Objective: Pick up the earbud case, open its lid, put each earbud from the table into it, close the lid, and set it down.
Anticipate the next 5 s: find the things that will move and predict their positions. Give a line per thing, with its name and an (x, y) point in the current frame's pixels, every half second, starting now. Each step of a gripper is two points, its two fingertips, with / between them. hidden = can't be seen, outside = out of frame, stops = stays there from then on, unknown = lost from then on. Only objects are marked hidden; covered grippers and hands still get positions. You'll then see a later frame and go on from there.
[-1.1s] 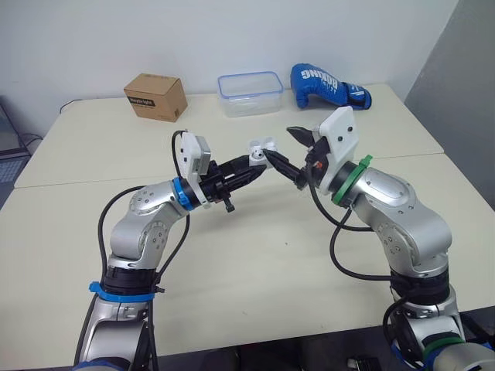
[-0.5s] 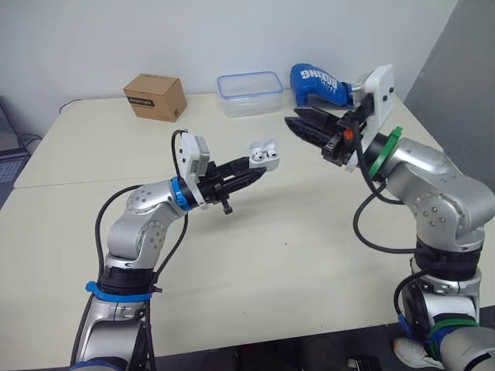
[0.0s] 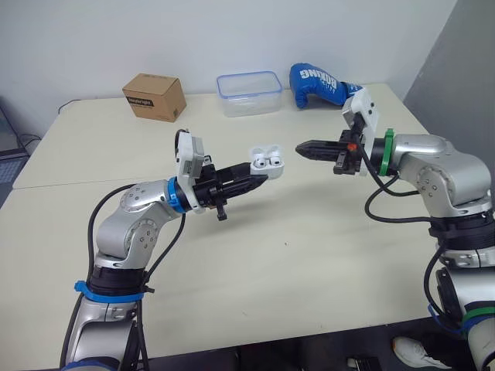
white earbud case: (267, 162) (271, 169) (271, 170) (270, 174) (267, 167) (262, 180) (260, 202) (262, 214) stops
left gripper: (268, 176)/(262, 165) (272, 183)/(266, 170) (273, 184)/(267, 172) (271, 183)/(265, 172) (268, 176)/(262, 165) (264, 187)/(258, 180) (262, 206)/(258, 204) (264, 216)/(260, 216) (254, 222)/(247, 220) (230, 233)/(215, 226) (215, 240)/(196, 230)
right gripper: (295, 150)/(297, 147) (269, 159)/(270, 155) (268, 151)/(268, 148) (268, 154)/(269, 151) (269, 175)/(271, 172) (303, 183)/(304, 180) (310, 196)/(311, 194) (310, 209)/(312, 206) (313, 217)/(314, 215) (315, 237)/(316, 235) (316, 249)/(317, 247)

